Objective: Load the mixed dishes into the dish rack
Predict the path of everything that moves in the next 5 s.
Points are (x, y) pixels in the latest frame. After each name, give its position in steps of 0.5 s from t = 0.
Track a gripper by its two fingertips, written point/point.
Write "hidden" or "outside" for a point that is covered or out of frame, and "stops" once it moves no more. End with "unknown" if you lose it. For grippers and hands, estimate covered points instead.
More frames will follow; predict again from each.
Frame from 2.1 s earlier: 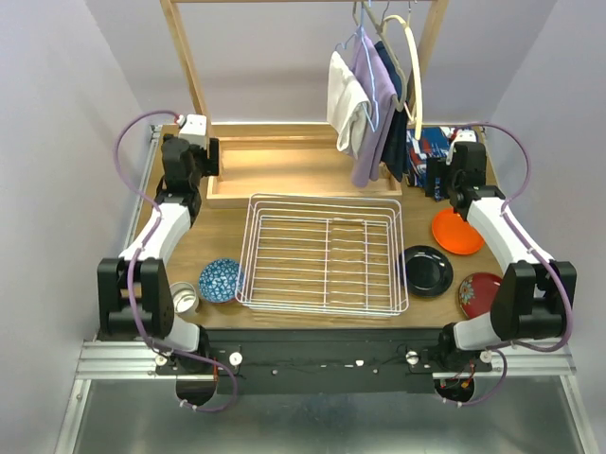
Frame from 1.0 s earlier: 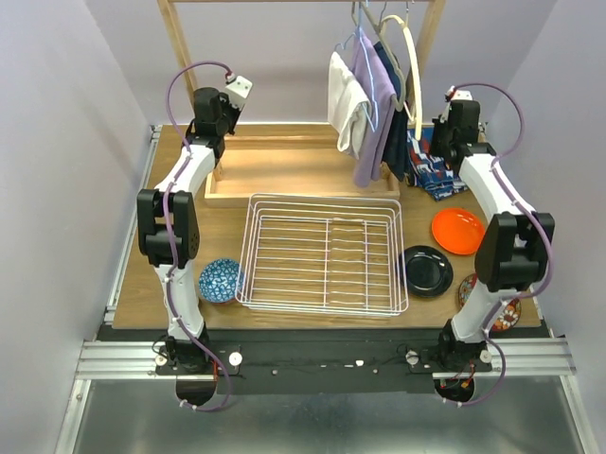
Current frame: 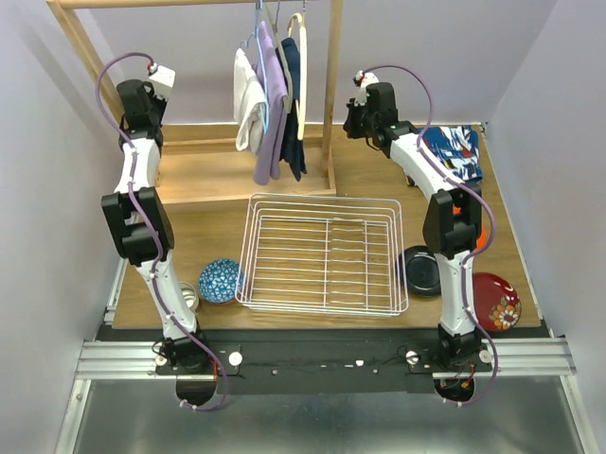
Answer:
white wire dish rack: (323, 254) (323, 254) (323, 254) (323, 254) (323, 254) (323, 254) (323, 254) (323, 254) (324, 252) (333, 240) (343, 221)
black plate: (424, 270) (424, 270) (424, 270) (424, 270) (424, 270) (424, 270) (424, 270) (424, 270) (424, 270) (427, 269) (439, 265)
robot's left gripper: (145, 106)/(145, 106) (181, 170)/(181, 170) (197, 227)/(197, 227) (190, 204)/(190, 204) (190, 186)/(190, 186) (200, 184)/(200, 184) (215, 191)/(215, 191) (215, 200)/(222, 204) (233, 214)/(242, 221) (242, 227)/(247, 231) (265, 238)/(268, 242)
robot's right gripper: (344, 127)/(344, 127) (344, 135)/(344, 135) (348, 140)/(348, 140) (329, 140)/(329, 140) (311, 125)/(311, 125) (322, 114)/(322, 114) (363, 120)/(373, 118) (367, 194)/(386, 180) (378, 216)/(395, 202) (379, 184)/(393, 172) (383, 162)/(401, 147)

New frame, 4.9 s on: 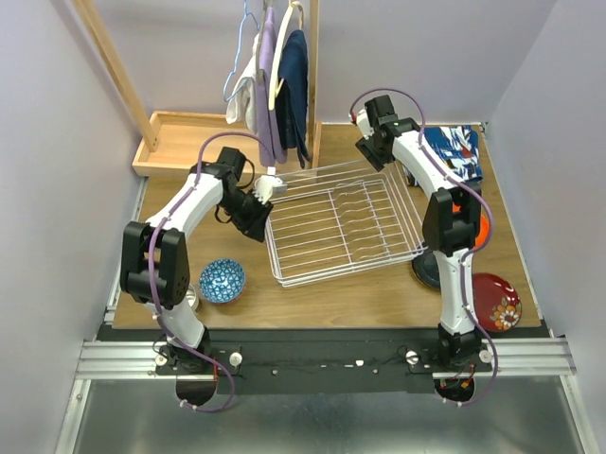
white wire dish rack: (342, 222) (345, 219) (345, 219) (345, 219) (350, 218) (355, 218) (352, 218) (356, 221) (364, 210) stops
robot's left gripper: (260, 236)/(264, 240) (252, 231)/(255, 240) (212, 215)/(223, 222) (193, 213)/(208, 218) (184, 213)/(201, 218) (189, 212)/(205, 218) (194, 213)/(209, 220) (201, 219)/(216, 227) (200, 226)/(216, 238) (177, 269)/(189, 282) (175, 293)/(186, 307)
robot's right gripper: (382, 166)/(398, 152) (384, 156)/(406, 141) (307, 180)/(325, 169) (264, 226)/(283, 214) (263, 240)/(275, 233) (300, 255)/(300, 255) (325, 271)/(325, 271) (365, 284)/(365, 284) (380, 268)/(380, 266) (357, 242)/(366, 207) (356, 246)/(368, 213)

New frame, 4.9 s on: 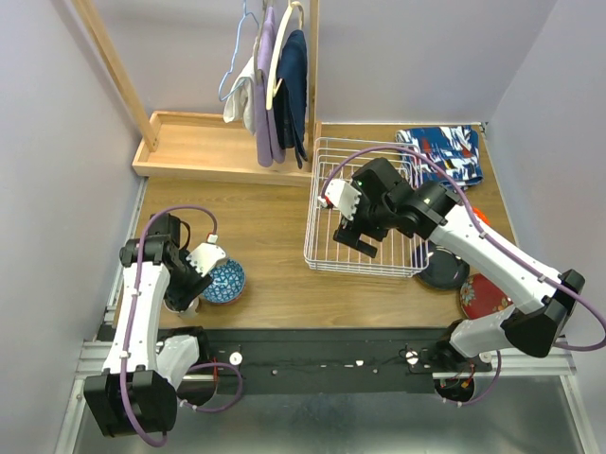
cream cup with brown band: (182, 299) (182, 299) (183, 299) (187, 299) (196, 238) (253, 204) hidden hidden (341, 155) (346, 160) (345, 173)
robot's left gripper: (175, 293)/(186, 307) (183, 287)/(195, 302) (191, 298)/(197, 304) (194, 301)/(194, 301) (186, 229)/(186, 229) (245, 194)/(245, 194) (316, 166)/(316, 166) (336, 161)/(336, 161) (346, 164)/(346, 164) (361, 158)/(361, 158) (361, 172)/(361, 172)
robot's right gripper: (356, 246)/(368, 212) (357, 250)/(368, 216) (358, 251)/(369, 218) (358, 250)/(369, 217) (319, 206)/(340, 181) (353, 148)/(366, 161) (361, 170)/(363, 201) (361, 159)/(365, 191) (359, 142)/(366, 173) (351, 147)/(360, 177) (352, 147)/(362, 175)

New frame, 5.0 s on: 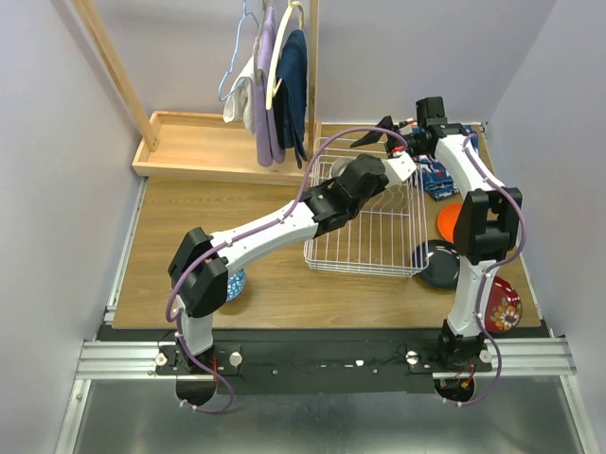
cream cup with brown band: (345, 173) (344, 229) (344, 241) (345, 241) (345, 241) (345, 241) hidden hidden (343, 150) (341, 143) (340, 145)
robot's left gripper: (361, 172)/(361, 172) (346, 176)/(346, 176) (305, 158)/(324, 179) (267, 187)/(287, 210) (237, 202)/(260, 223) (232, 209)/(255, 227) (228, 209)/(253, 225) (233, 210)/(257, 226) (251, 206)/(272, 224) (267, 216)/(284, 240) (258, 224)/(273, 248)
robot's right gripper: (352, 147)/(362, 175) (376, 127)/(393, 146) (373, 161)/(391, 152) (374, 202)/(363, 170) (362, 235)/(339, 212) (358, 251)/(331, 234) (361, 255)/(335, 241) (349, 255)/(328, 241) (335, 201)/(332, 176) (330, 149)/(342, 131) (333, 151)/(344, 136)

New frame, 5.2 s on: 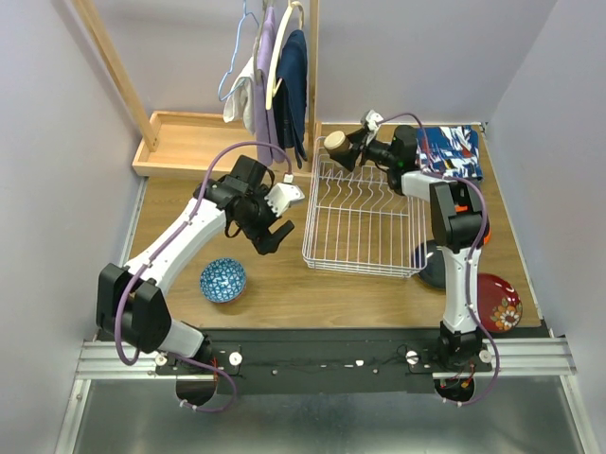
cream cup with brown band: (340, 148) (335, 158) (335, 159) (335, 159) (337, 160) (348, 162) stops
patterned bowl with blue interior: (223, 280) (223, 280) (223, 280) (223, 280) (223, 280) (223, 280) (223, 280) (223, 280) (222, 280) (221, 278) (231, 263)
robot's left gripper: (260, 225)/(275, 250) (264, 227)/(279, 251) (263, 228)/(279, 253) (262, 230)/(279, 255) (261, 232)/(279, 256) (255, 225)/(275, 247) (233, 212)/(255, 233) (221, 266)/(232, 290) (227, 279)/(238, 301) (235, 288)/(237, 291) (231, 275)/(231, 275)
robot's right gripper: (332, 155)/(342, 139) (334, 164)/(347, 144) (342, 126)/(344, 123) (323, 143)/(323, 143) (327, 144)/(327, 144) (344, 151)/(344, 151) (352, 131)/(369, 119) (363, 157)/(385, 142) (367, 161)/(390, 146) stops

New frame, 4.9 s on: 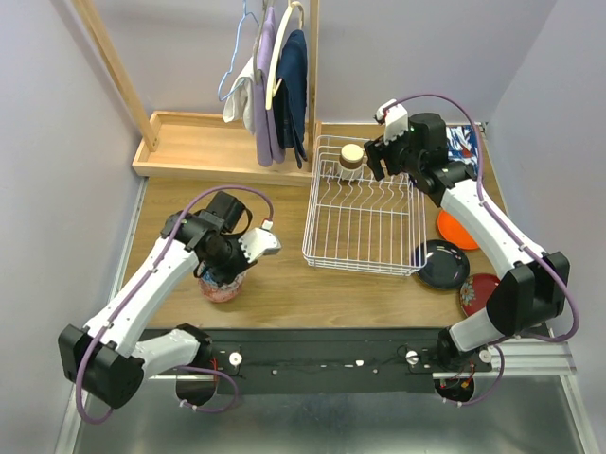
patterned bowl with blue interior: (221, 269) (272, 242) (324, 216) (378, 201) (405, 210) (395, 230) (380, 228) (351, 231) (342, 233) stops
robot's left gripper: (231, 281)/(231, 281) (258, 237)/(258, 237) (328, 220)/(328, 220) (384, 198)/(384, 198) (401, 201)/(401, 201) (393, 218)/(393, 218) (368, 217)/(368, 216) (334, 200)/(351, 199) (259, 245)/(274, 262) (223, 275)/(235, 294) (225, 291)/(233, 305)
robot's right gripper: (368, 163)/(390, 148) (376, 161)/(403, 147) (417, 159)/(451, 152) (432, 167)/(468, 162) (444, 172)/(479, 167) (442, 174)/(477, 170) (439, 177)/(473, 174) (435, 180)/(468, 176) (415, 178)/(445, 173) (410, 168)/(439, 163) (408, 171)/(437, 166)

